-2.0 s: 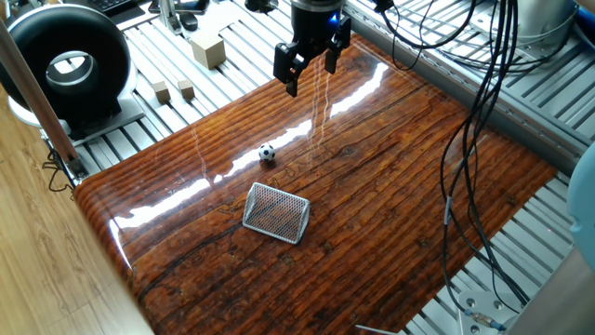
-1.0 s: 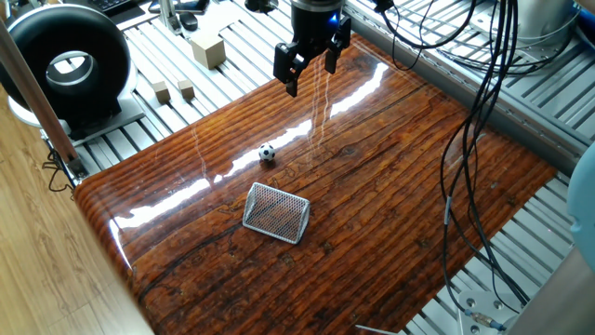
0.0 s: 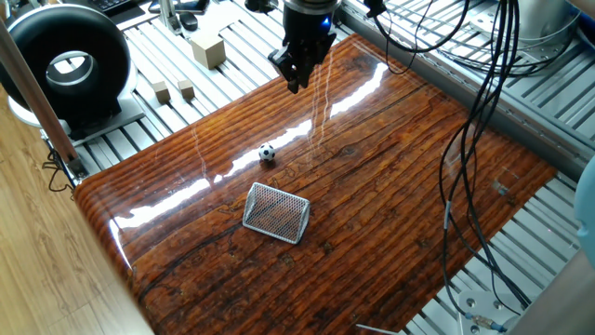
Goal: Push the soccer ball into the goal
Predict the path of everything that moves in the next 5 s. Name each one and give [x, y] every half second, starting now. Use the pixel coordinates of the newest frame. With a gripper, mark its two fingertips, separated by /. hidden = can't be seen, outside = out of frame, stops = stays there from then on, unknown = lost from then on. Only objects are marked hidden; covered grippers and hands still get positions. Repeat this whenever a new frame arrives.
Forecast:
gripper: [296, 88]/[296, 88] [292, 90]/[292, 89] [292, 90]/[292, 89] [292, 91]/[293, 91] [295, 93]/[295, 92] [289, 102]/[290, 102] [294, 112]/[295, 112] [310, 115]/[311, 115] [305, 124]/[305, 123] [273, 118]/[273, 117] [262, 115]/[262, 114]

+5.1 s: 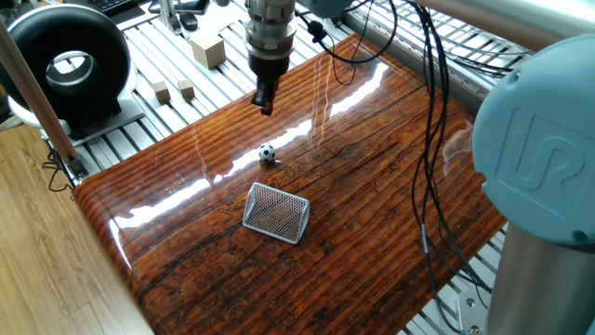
small soccer ball: [267, 153] [267, 153] [267, 153] [267, 153] [267, 153] [267, 155] [267, 158] [270, 163] [274, 167] [283, 169] [288, 167]
gripper: [266, 114]/[266, 113] [258, 112]/[258, 112] [253, 122]/[253, 122] [253, 131]/[253, 131] [258, 138]/[258, 138] [261, 146]/[261, 146] [264, 150]/[264, 150] [264, 155]/[264, 155] [268, 160]/[268, 160] [272, 162]/[272, 162] [281, 158]/[281, 157]

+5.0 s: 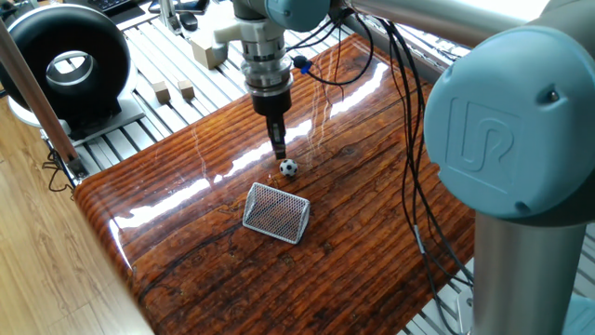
small soccer ball: [288, 167] [288, 168] [287, 168] [287, 168] [287, 168] [287, 171] [282, 188] [281, 210] [292, 199] stops
gripper: [281, 158]/[281, 158] [296, 151]/[296, 151] [292, 154]/[292, 154] [288, 162]/[288, 161] [289, 160]/[289, 160] [291, 159]/[291, 158] [280, 182]/[281, 182] [285, 181]/[285, 180] [288, 178]/[288, 178] [292, 174]/[292, 174] [290, 164]/[290, 164]

